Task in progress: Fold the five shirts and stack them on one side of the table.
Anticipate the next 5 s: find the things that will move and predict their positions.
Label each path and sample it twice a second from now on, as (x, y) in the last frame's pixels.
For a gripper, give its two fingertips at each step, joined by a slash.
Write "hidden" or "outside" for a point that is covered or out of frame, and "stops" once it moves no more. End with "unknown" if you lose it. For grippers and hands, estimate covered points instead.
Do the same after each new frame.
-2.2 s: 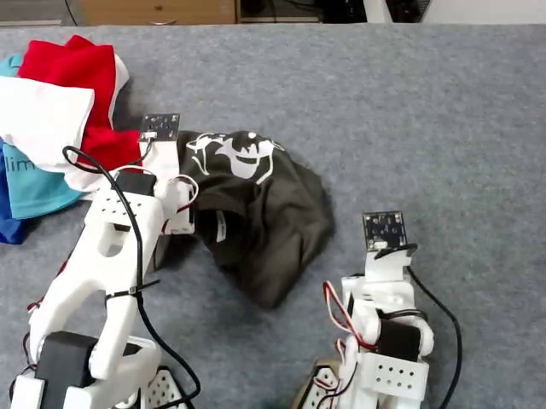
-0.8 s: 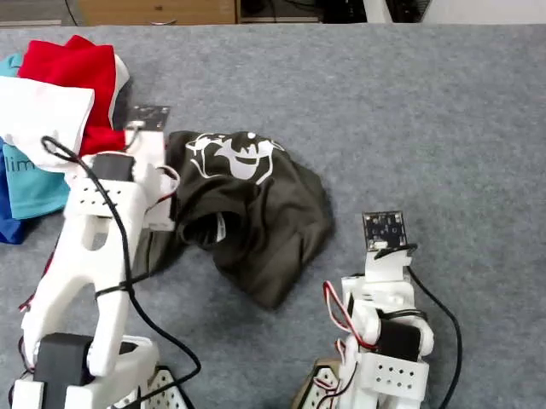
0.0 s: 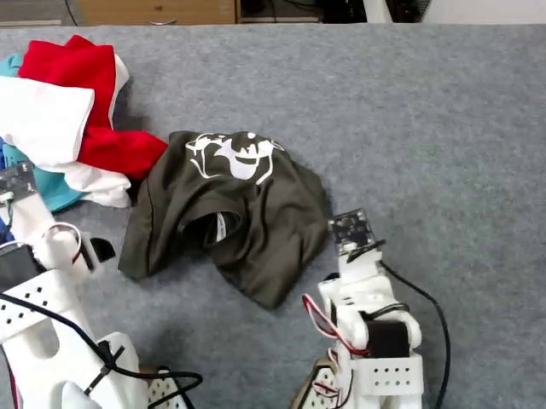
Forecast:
dark olive T-shirt with white print: (234, 211) (234, 211) (234, 211) (234, 211) (233, 210) (251, 208) (331, 203) (362, 237) stops
left gripper: (65, 264)/(114, 254) (70, 269)/(117, 260) (92, 285)/(133, 275) (92, 285)/(133, 275) (92, 285)/(133, 275) (95, 281)/(136, 273) (107, 262)/(154, 260) (136, 249)/(186, 250) (138, 244)/(191, 241) (175, 233)/(211, 232) (212, 223)/(232, 222)
right gripper: (343, 278)/(352, 275) (333, 268)/(355, 254) (331, 234)/(377, 186) (319, 158)/(372, 107) (293, 169)/(312, 153) (315, 168)/(320, 167) (444, 167)/(449, 169) (476, 266)/(481, 268) (471, 260)/(482, 256) (459, 262)/(476, 255) (447, 264)/(471, 254)

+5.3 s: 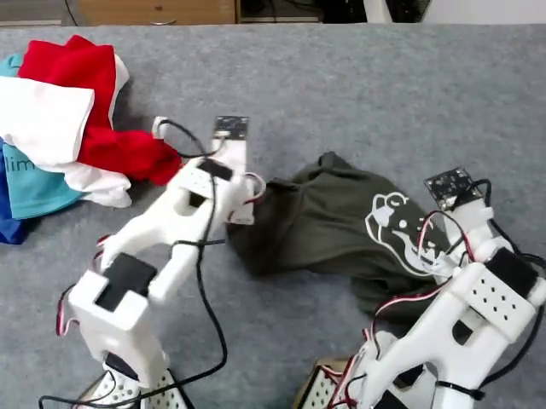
dark olive T-shirt with white print: (363, 239) (337, 224) (225, 191) (188, 189) (230, 212) (254, 227) stops
left gripper: (234, 216)/(244, 216) (198, 144)/(204, 144) (80, 61)/(85, 60) (148, 92)/(154, 92) (336, 182)/(349, 185) (362, 216)/(407, 222) (187, 127)/(235, 119) (126, 120)/(167, 112) (128, 130)/(165, 123) (127, 128)/(164, 121) (124, 124)/(164, 117)
right gripper: (440, 266)/(467, 254) (424, 262)/(453, 250) (422, 261)/(451, 249) (449, 269)/(481, 264) (490, 285)/(523, 292) (495, 298)/(525, 308) (401, 247)/(436, 247) (369, 238)/(405, 234) (373, 239)/(403, 236) (379, 242)/(397, 241) (382, 242)/(398, 242)

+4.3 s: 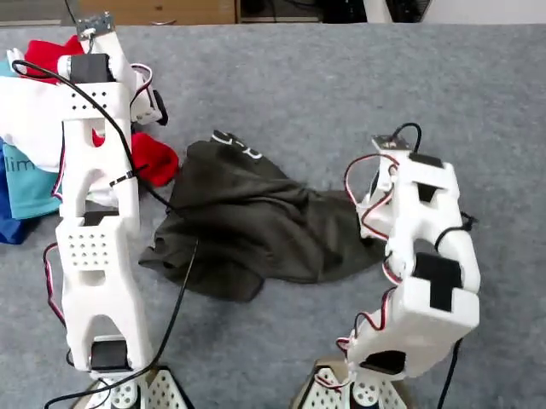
dark olive T-shirt with white print: (254, 227) (254, 227) (254, 227) (254, 227) (255, 227) (275, 223) (336, 225) (386, 241) (386, 245) stops
left gripper: (128, 130)/(165, 123) (125, 125)/(164, 118) (123, 122)/(163, 115) (119, 119)/(161, 111) (116, 116)/(159, 108) (122, 112)/(166, 105) (171, 121)/(218, 121) (254, 150)/(300, 157) (316, 183)/(351, 190) (326, 175)/(367, 185) (326, 181)/(362, 189)
right gripper: (377, 242)/(398, 240) (383, 242)/(396, 242) (378, 243)/(405, 241) (379, 245)/(402, 242) (386, 245)/(394, 245) (418, 234)/(423, 235) (462, 218)/(467, 220) outside outside outside outside

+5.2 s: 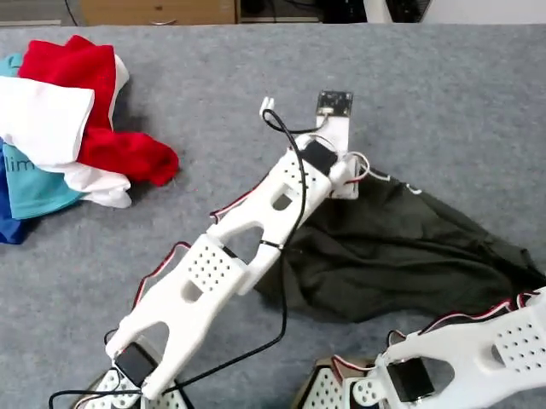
dark olive T-shirt with white print: (386, 245) (386, 245) (386, 245) (386, 245) (390, 222) (382, 188) (352, 222) (345, 257) (357, 234) (356, 226) (348, 237)
left gripper: (324, 187)/(355, 193) (326, 182)/(346, 186) (324, 188)/(351, 193) (331, 184)/(339, 185) (330, 109)/(337, 109) (255, 42)/(264, 42) (102, 119)/(114, 119) (74, 184)/(87, 185) (163, 163)/(172, 165) (209, 152)/(217, 153) (212, 152)/(226, 149)
right gripper: outside outside outside outside outside outside outside outside (488, 85)/(497, 85) (459, 111)/(467, 111) (424, 147)/(431, 147)

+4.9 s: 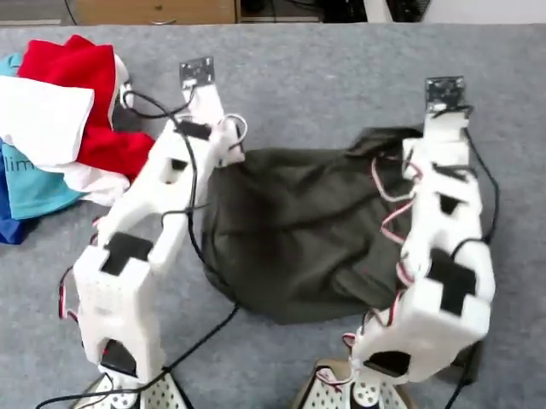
dark olive T-shirt with white print: (348, 237) (348, 235) (348, 235) (348, 235) (348, 235) (348, 235) (348, 235) (348, 235) (348, 235) (347, 233) (353, 202)
left gripper: (217, 157)/(224, 156) (195, 135)/(233, 120) (193, 145)/(227, 130) (195, 151)/(223, 127) (196, 149)/(220, 124) (192, 145)/(216, 120) (198, 147)/(218, 125) (205, 150)/(223, 131) (210, 146)/(220, 136) (209, 138)/(214, 134) (187, 95)/(193, 92)
right gripper: (421, 147)/(428, 147) (435, 147)/(441, 147) stops

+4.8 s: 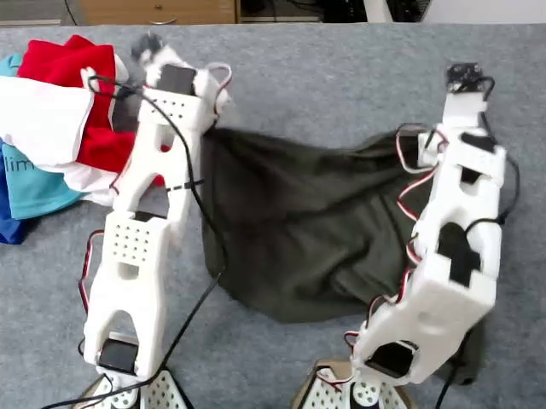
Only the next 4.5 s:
dark olive T-shirt with white print: (346, 230) (364, 160) (363, 179) (354, 251) (371, 213) (358, 153) (348, 125) (346, 109) (349, 130) (357, 116)
left gripper: (206, 130)/(211, 126) (159, 43)/(167, 42) (71, 58)/(83, 58) (90, 152)/(102, 153) (112, 167)/(122, 167) (177, 58)/(185, 60) (201, 11)/(209, 13) (171, 0)/(181, 1) (123, 44)/(137, 45) (99, 35)/(116, 36)
right gripper: (436, 144)/(442, 144) outside outside outside outside (524, 7)/(532, 7) outside outside outside outside

